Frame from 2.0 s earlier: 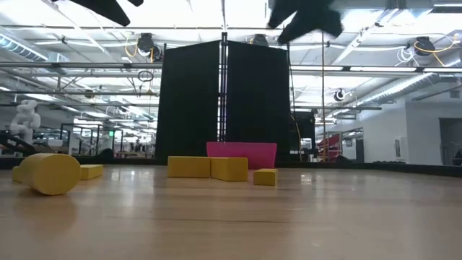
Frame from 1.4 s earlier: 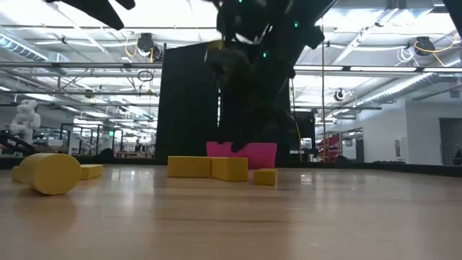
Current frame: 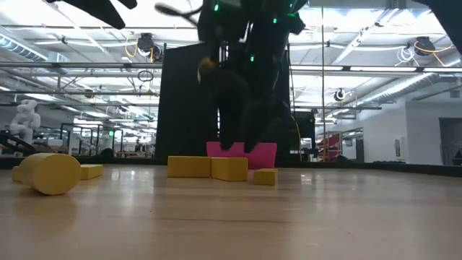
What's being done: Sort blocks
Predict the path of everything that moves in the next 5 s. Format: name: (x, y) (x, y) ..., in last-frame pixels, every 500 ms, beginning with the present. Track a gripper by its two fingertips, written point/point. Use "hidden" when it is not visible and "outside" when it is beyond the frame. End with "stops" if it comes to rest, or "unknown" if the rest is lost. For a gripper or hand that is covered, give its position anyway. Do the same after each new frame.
thick yellow block: (229, 169) (221, 169) (222, 169) (238, 166) (265, 142) (336, 36) hidden hidden hidden hidden hidden
flat yellow block: (266, 177) (266, 177) (266, 177) (272, 177) (277, 177) stops
robot's right gripper: (228, 154)/(249, 155) (224, 162)/(248, 166) (211, 146)/(239, 154) (222, 186)/(248, 188) (253, 164)/(261, 165) (328, 52)/(332, 57) outside outside outside outside (334, 26)/(316, 35)

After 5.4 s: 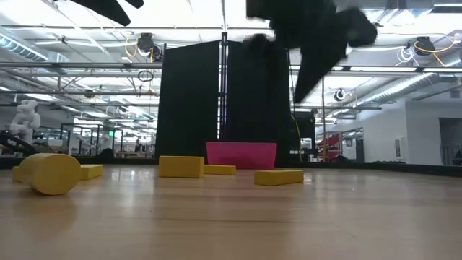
flat yellow block: (279, 177) (279, 177) (290, 152) (315, 51) hidden hidden hidden hidden hidden hidden hidden
robot's left gripper: (129, 24)/(143, 7) (129, 25)/(142, 7) (128, 25)/(142, 7) (128, 25)/(142, 7) (130, 23)/(144, 6) (131, 23)/(144, 6) (131, 23)/(144, 7) (131, 23)/(143, 7) (132, 22)/(145, 6) (125, 27)/(137, 10) (123, 28)/(135, 13)
robot's right gripper: (297, 106)/(269, 104) (290, 197)/(261, 188) (288, 183)/(280, 181) (329, 35)/(324, 40) outside outside outside outside (284, 17)/(291, 29) (211, 78)/(214, 83) (169, 150)/(179, 151)

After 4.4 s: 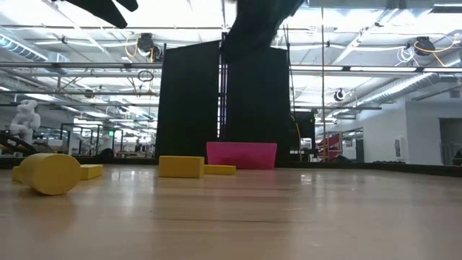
thick yellow block: (181, 167) (181, 167) (180, 167) (278, 76) (357, 3) hidden hidden hidden hidden hidden hidden
robot's right gripper: (221, 57)/(224, 63) (171, 134)/(180, 136) (193, 187)/(198, 185) (220, 131)/(222, 133) outside outside outside outside outside outside (328, 44)/(333, 61)

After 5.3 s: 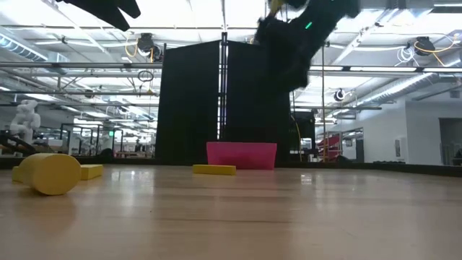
flat yellow block: (214, 170) (214, 170) (214, 170) (236, 135) hidden hidden hidden hidden hidden hidden hidden
robot's left gripper: (128, 30)/(140, 17) (127, 31)/(138, 18) (126, 31)/(138, 18) (126, 31)/(138, 18) (126, 31)/(138, 18) (127, 30)/(139, 18) (125, 32)/(136, 19) (142, 31)/(144, 10) outside outside outside
robot's right gripper: (261, 94)/(268, 103) (208, 145)/(216, 145) (225, 179)/(229, 176) (234, 154)/(236, 154) (349, 61)/(347, 64) outside outside outside outside outside (101, 36)/(123, 58)

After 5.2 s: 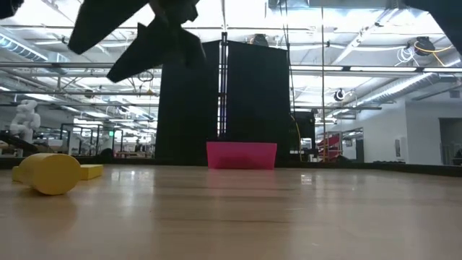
yellow cylinder: (50, 174) (61, 173) (71, 172) (95, 154) hidden hidden hidden hidden hidden hidden hidden
robot's right gripper: (87, 66)/(118, 89) (37, 70)/(89, 103) (13, 169)/(78, 181) (97, 195)/(116, 195) (258, 29)/(260, 36) outside outside outside outside outside/(367, 18) (150, 36)/(167, 59)

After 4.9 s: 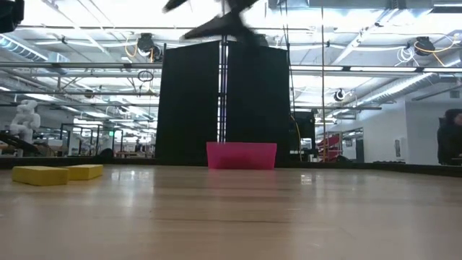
flat yellow block: (82, 172) (82, 172) (82, 172) (94, 171) (149, 173) (211, 177) (224, 177) (225, 177) (227, 177) (229, 177) (233, 176)
robot's right gripper: (172, 15)/(188, 41) (96, 91)/(114, 103) (72, 98)/(93, 109) (73, 162)/(92, 166) (156, 195)/(171, 193) (223, 143)/(226, 141) (233, 135)/(244, 134) (221, 139)/(251, 140) (208, 177)/(245, 176) (214, 195)/(242, 192) (250, 172)/(258, 170)

